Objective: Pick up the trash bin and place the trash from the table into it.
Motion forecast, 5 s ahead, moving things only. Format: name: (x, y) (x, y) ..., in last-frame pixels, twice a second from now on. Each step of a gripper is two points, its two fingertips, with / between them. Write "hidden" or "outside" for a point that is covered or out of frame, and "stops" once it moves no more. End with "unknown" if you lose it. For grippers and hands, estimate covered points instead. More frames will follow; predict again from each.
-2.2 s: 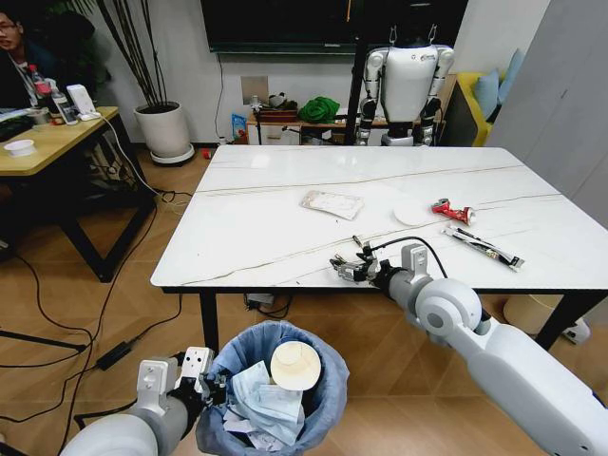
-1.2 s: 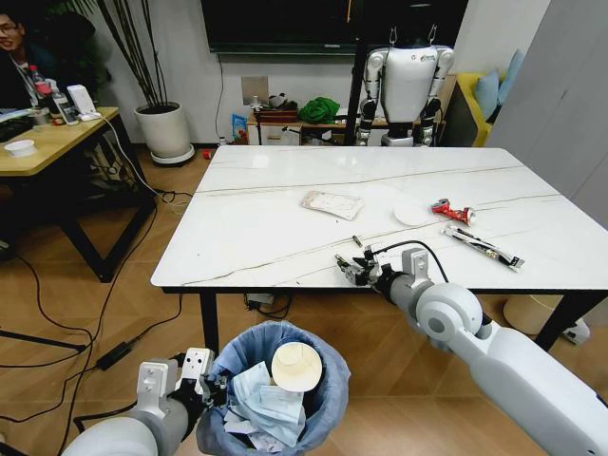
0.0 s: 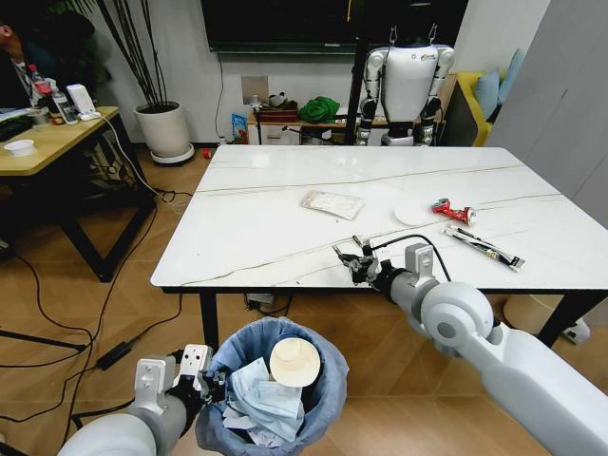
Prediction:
small green and gold battery: (338, 251) (306, 261) (282, 297) (283, 329) hidden hidden hidden hidden hidden hidden hidden
robot's right gripper: (342, 256)/(341, 256) (315, 267)/(315, 268) (293, 303)/(293, 304) (296, 337)/(295, 338) (305, 321)/(289, 343) (354, 246)/(321, 259) (384, 233)/(353, 237) (382, 221)/(351, 224) (372, 231)/(344, 234) (366, 241)/(346, 244) (361, 245)/(354, 246)

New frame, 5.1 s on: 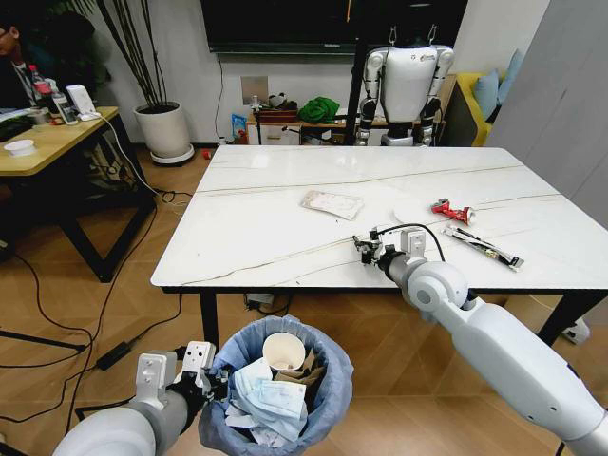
small dark battery: (357, 241) (328, 243) (298, 245) (273, 289) (260, 356) hidden hidden hidden hidden hidden hidden
robot's right gripper: (360, 245)/(357, 245) (360, 241)/(360, 241) (312, 243)/(311, 243) (274, 297)/(274, 298) (269, 345)/(269, 345) (281, 316)/(267, 337) (346, 226)/(315, 239) (379, 191)/(349, 208) (378, 199)/(352, 216) (375, 194)/(350, 212) (373, 191)/(350, 209)

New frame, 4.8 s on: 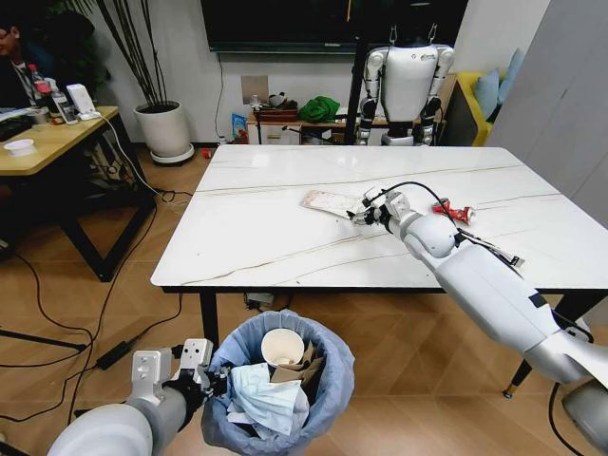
flat pale plastic package: (333, 204) (333, 202) (332, 200) (331, 200) (329, 200) (331, 199) (328, 199) (334, 192) (348, 208) (365, 230) (365, 230)
robot's right gripper: (373, 193)/(349, 211) (370, 187)/(350, 205) (370, 195)/(353, 211) (366, 189)/(350, 206) (359, 190)/(347, 203) (351, 192)/(343, 200) (346, 198)/(346, 198) (351, 193)/(351, 193) (363, 179)/(363, 179) (360, 179)/(360, 179) (358, 216)/(345, 225)

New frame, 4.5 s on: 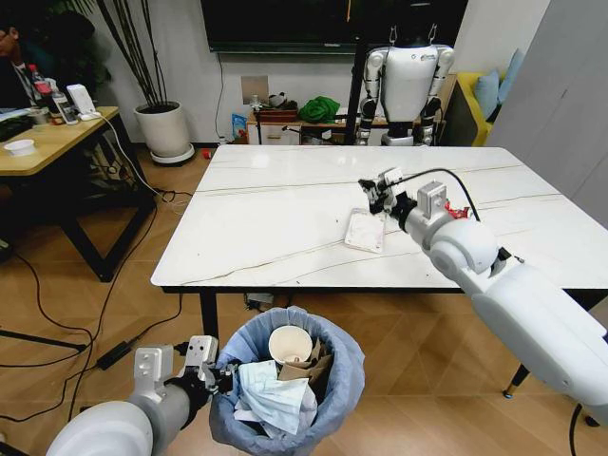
flat pale plastic package: (365, 230) (365, 230) (365, 230) (366, 229) (368, 227) (370, 226) (371, 223) (370, 220) (366, 216) (324, 250) (282, 284)
robot's right gripper: (360, 179)/(360, 179) (358, 216)/(345, 225) (380, 220)/(353, 240) (385, 219)/(358, 238) (386, 215)/(362, 236) (388, 216)/(365, 236) (385, 217)/(372, 229) (379, 224)/(379, 224) (376, 211)/(376, 211) (362, 188)/(362, 188) (296, 260)/(296, 260)

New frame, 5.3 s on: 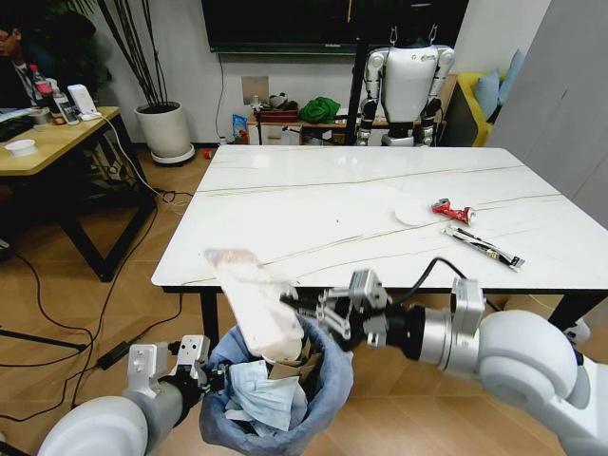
flat pale plastic package: (257, 304) (264, 338) (272, 358) (274, 358) (274, 364) (272, 367) (273, 368) stops
long black and white toothbrush package: (483, 247) (483, 247) (483, 247) (483, 247) (483, 247) (483, 247) (483, 247) (482, 247) (459, 247) (437, 247) (416, 248)
robot's right gripper: (284, 306)/(284, 306) (291, 348)/(291, 348) (296, 346)/(291, 367) (308, 319)/(293, 370) (320, 280)/(293, 327) (393, 211)/(358, 227) (434, 226)/(394, 233) (447, 240)/(405, 245) (447, 242)/(405, 248) stops

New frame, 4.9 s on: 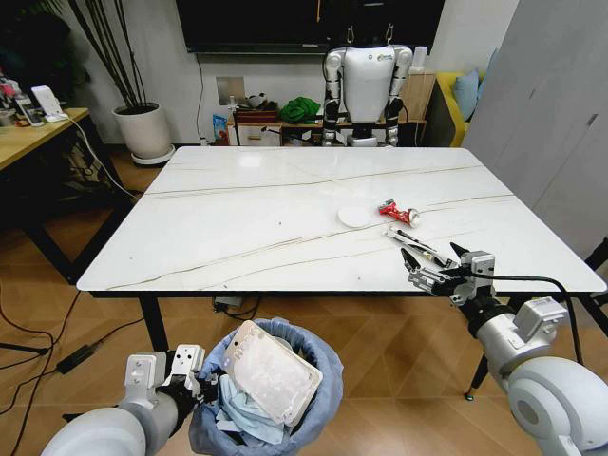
long black and white toothbrush package: (420, 248) (400, 248) (384, 248) (385, 248) (386, 248) (388, 247) (391, 243) (397, 231) (382, 225) (327, 253) (283, 300)
robot's right gripper: (447, 244)/(406, 250) (444, 245)/(404, 252) (429, 245)/(392, 252) (405, 237)/(373, 241) (405, 248)/(375, 252) (398, 251)/(382, 253) (395, 250)/(394, 250) (404, 237)/(404, 237) (388, 228)/(387, 228) (340, 264)/(340, 264) (307, 313)/(307, 313)

